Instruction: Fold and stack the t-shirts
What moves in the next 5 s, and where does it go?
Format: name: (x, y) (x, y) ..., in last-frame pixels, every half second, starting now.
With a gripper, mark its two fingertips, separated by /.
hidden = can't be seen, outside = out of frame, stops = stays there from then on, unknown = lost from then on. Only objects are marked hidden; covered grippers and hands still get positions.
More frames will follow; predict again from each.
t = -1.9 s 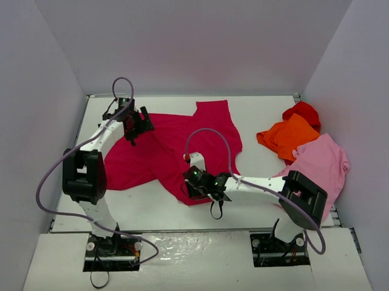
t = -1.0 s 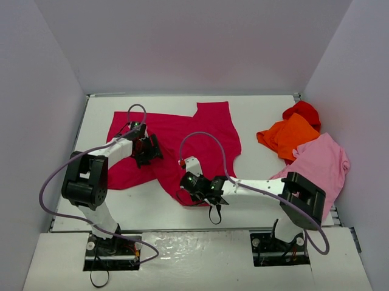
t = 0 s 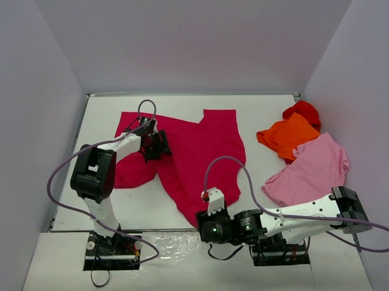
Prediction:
robot's left gripper: (161, 158)/(171, 154) (154, 161)/(166, 157) (150, 166)/(151, 166) (151, 172)/(151, 172) (150, 172)/(150, 172) (143, 175)/(143, 175) (140, 176)/(140, 176) (127, 166)/(141, 160) (134, 165)/(148, 159) (139, 168)/(152, 164) (140, 169)/(152, 165)
robot's right gripper: (200, 227)/(212, 222) (221, 176)/(221, 176) (219, 169)/(219, 169) (221, 167)/(221, 167) (230, 158)/(230, 158) (233, 145)/(233, 145) (234, 144)/(234, 144) (224, 140)/(233, 140) (215, 192)/(224, 191) (218, 200)/(227, 199) (214, 200)/(219, 199)

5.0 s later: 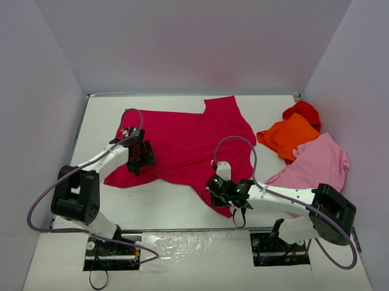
crimson t-shirt: (188, 152) (188, 152) (189, 155) (189, 160) stops
robot's left gripper: (141, 169)/(152, 165) (142, 170)/(152, 166) (145, 171)/(154, 167) (149, 170)/(157, 168) (149, 169)/(159, 166) (157, 150)/(157, 150) (166, 152)/(166, 152) (162, 149)/(162, 149) (157, 149)/(158, 148) (144, 147)/(150, 145) (142, 163)/(143, 163)
robot's right gripper: (214, 200)/(219, 199) (214, 200)/(214, 200) (203, 213)/(203, 213) (191, 234)/(191, 233) (184, 226)/(196, 217) (222, 175)/(222, 175) (221, 159)/(221, 159) (230, 148)/(230, 148) (229, 145)/(229, 145) (230, 151)/(230, 151) (220, 160)/(220, 160)

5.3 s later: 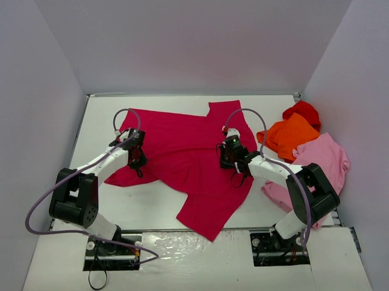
robot's left gripper: (141, 166)/(141, 165) (139, 173)/(139, 173) (142, 170)/(142, 170) (130, 175)/(130, 175) (124, 177)/(124, 177) (117, 176)/(117, 176) (117, 179)/(117, 179) (112, 183)/(112, 183) (113, 183)/(113, 183) (112, 183)/(112, 183) (108, 182)/(108, 182)
robot's right gripper: (220, 164)/(220, 164) (218, 170)/(218, 170) (221, 171)/(221, 171) (231, 167)/(231, 167) (229, 168)/(233, 168) (217, 169)/(226, 169) (213, 174)/(222, 173) (217, 178)/(217, 178) (221, 184)/(221, 184) (231, 183)/(231, 183) (242, 184)/(242, 184)

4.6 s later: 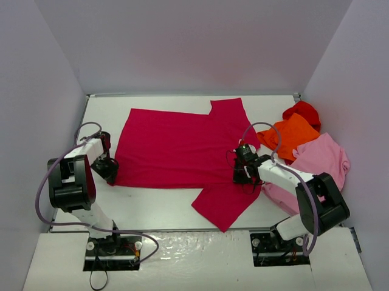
robot's left gripper: (112, 183)/(112, 183) (108, 182)/(108, 182) (105, 175)/(105, 175) (109, 158)/(109, 158) (118, 159)/(118, 159) (120, 161)/(120, 161) (120, 161)/(120, 161) (121, 162)/(121, 162) (120, 158)/(120, 158) (137, 123)/(137, 123) (158, 132)/(158, 132)
robot's right gripper: (235, 183)/(235, 183) (242, 184)/(242, 184) (247, 173)/(247, 173) (204, 185)/(204, 185) (193, 205)/(193, 205) (199, 211)/(199, 211) (197, 215)/(197, 215) (202, 234)/(202, 234) (205, 222)/(205, 222) (217, 149)/(217, 149) (203, 144)/(203, 144)

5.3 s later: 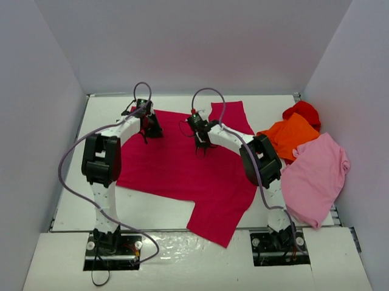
crimson t-shirt: (192, 163) (191, 159) (186, 154) stops
robot's left gripper: (164, 136)/(164, 136) (165, 135)/(165, 135) (149, 133)/(149, 133) (146, 133)/(146, 133) (141, 124)/(149, 119) (138, 152)/(146, 148) (144, 161)/(150, 156) (151, 172)/(157, 166) (152, 177)/(159, 171) stops
robot's right gripper: (204, 146)/(204, 146) (202, 139)/(202, 139) (193, 133)/(193, 133) (195, 133)/(195, 133) (197, 130)/(212, 128) (217, 187)/(235, 186) (222, 208)/(237, 209) (206, 227)/(223, 221) (204, 223)/(219, 215) (209, 219)/(221, 207) (210, 223)/(221, 211)

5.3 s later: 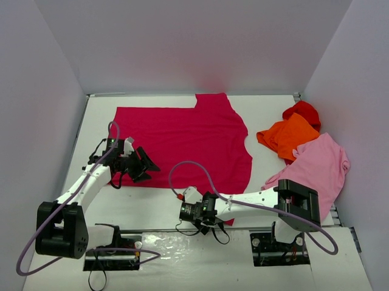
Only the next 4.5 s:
crimson t-shirt: (185, 152) (185, 152) (185, 152) (185, 152) (185, 152) (185, 152) (185, 150) (184, 147) (184, 144) (184, 143)
robot's right gripper: (209, 226)/(219, 213) (208, 223)/(217, 213) (208, 219)/(216, 211) (210, 218)/(213, 215) (217, 213)/(217, 213) (218, 212)/(218, 212) (213, 191)/(213, 191) (219, 179)/(219, 179) (220, 160)/(220, 160) (219, 154)/(219, 154)

